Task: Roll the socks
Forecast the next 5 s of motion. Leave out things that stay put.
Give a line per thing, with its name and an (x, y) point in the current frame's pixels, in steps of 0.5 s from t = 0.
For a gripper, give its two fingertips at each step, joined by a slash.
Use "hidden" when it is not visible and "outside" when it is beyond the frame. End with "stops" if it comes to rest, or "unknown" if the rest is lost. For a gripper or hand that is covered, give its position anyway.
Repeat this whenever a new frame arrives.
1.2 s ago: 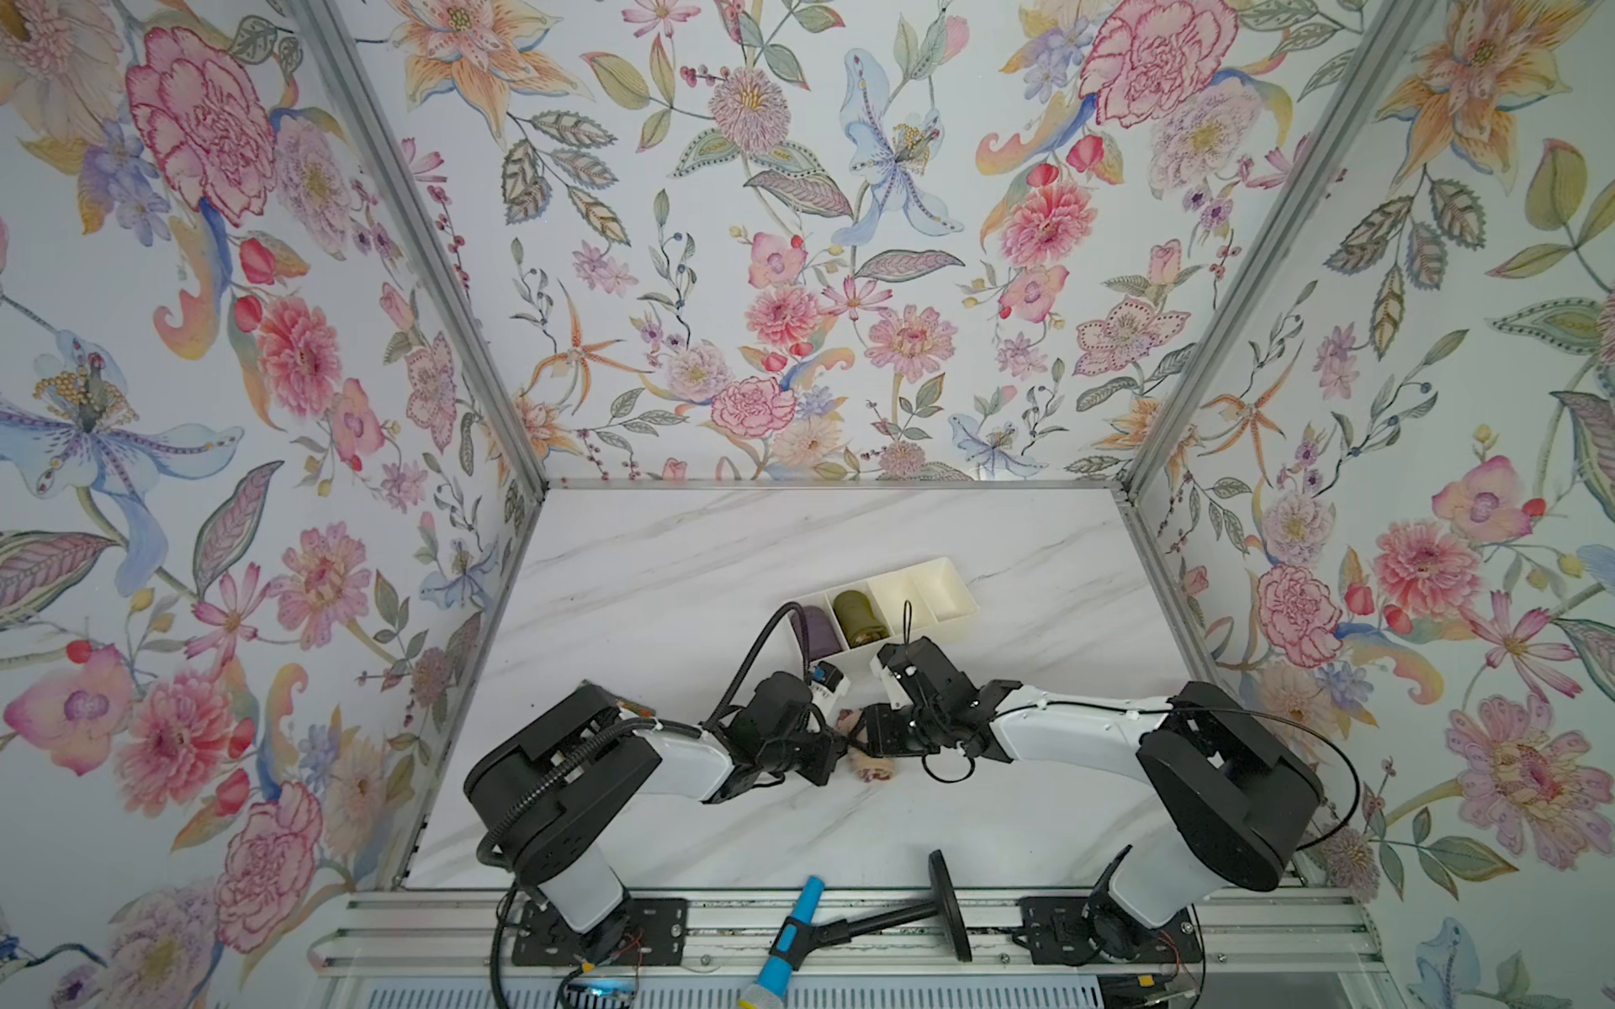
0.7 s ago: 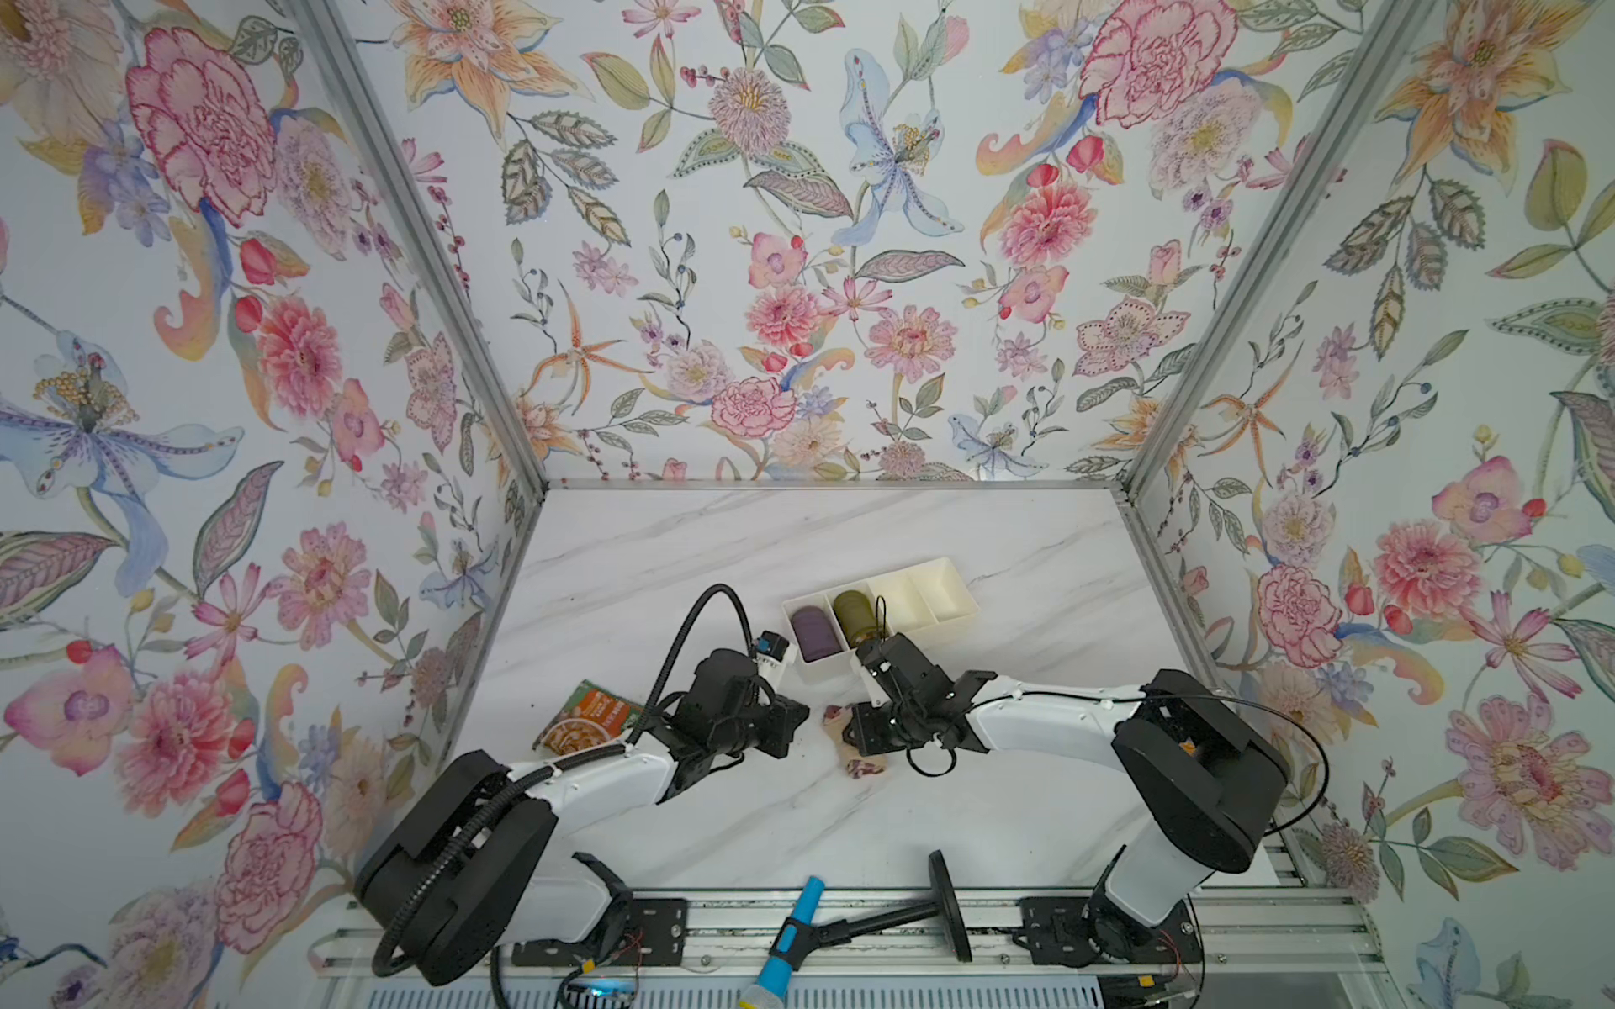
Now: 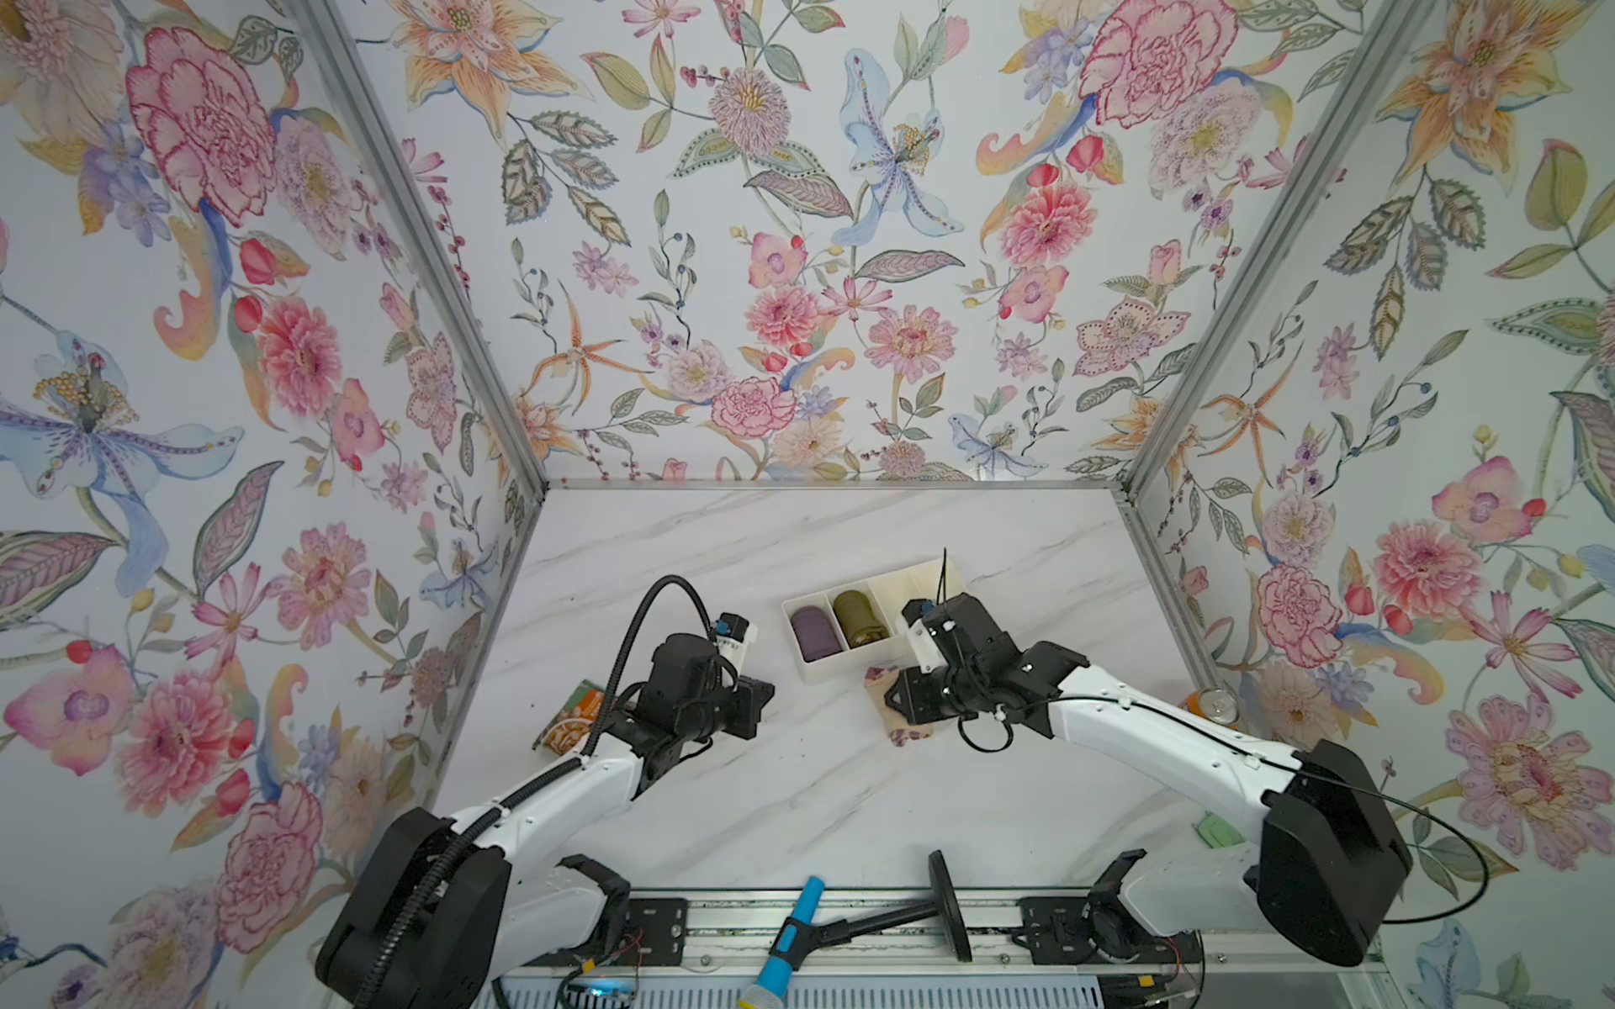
beige and maroon sock roll: (898, 704) (923, 606) (920, 586) (910, 598) (905, 606) (903, 608) (901, 609) (899, 610) stops
right gripper: (886, 704)/(893, 689) (917, 606)/(917, 591) (912, 584)/(912, 569) (900, 597)/(899, 584) (896, 609)/(893, 597) (896, 611)/(891, 601) stops

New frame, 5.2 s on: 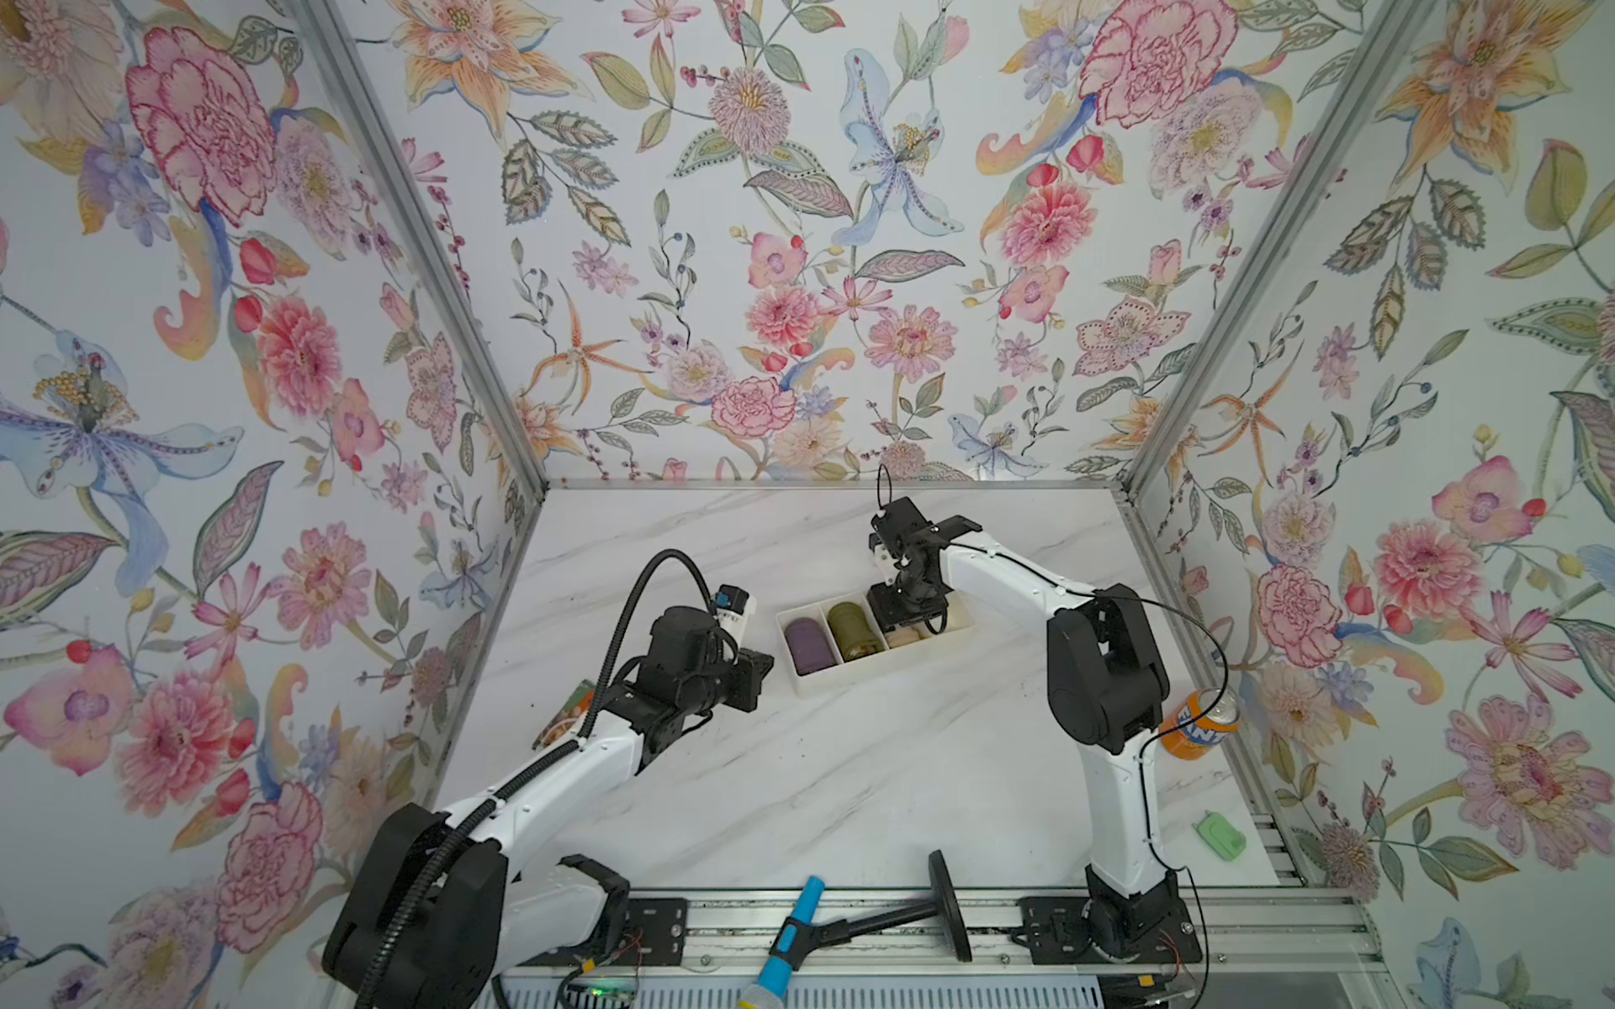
left gripper: (775, 656)/(775, 661) (766, 660)/(768, 665) (750, 655)/(769, 654) (702, 640)/(742, 638) (647, 624)/(706, 619) (589, 617)/(659, 608) (543, 637)/(618, 622) (539, 655)/(615, 636) (557, 638)/(630, 625) (561, 618)/(634, 608) (563, 617)/(636, 608)
right gripper: (891, 623)/(886, 610) (895, 607)/(883, 588) (950, 619)/(938, 589) (1006, 652)/(1006, 613) (1035, 670)/(1046, 627) stops

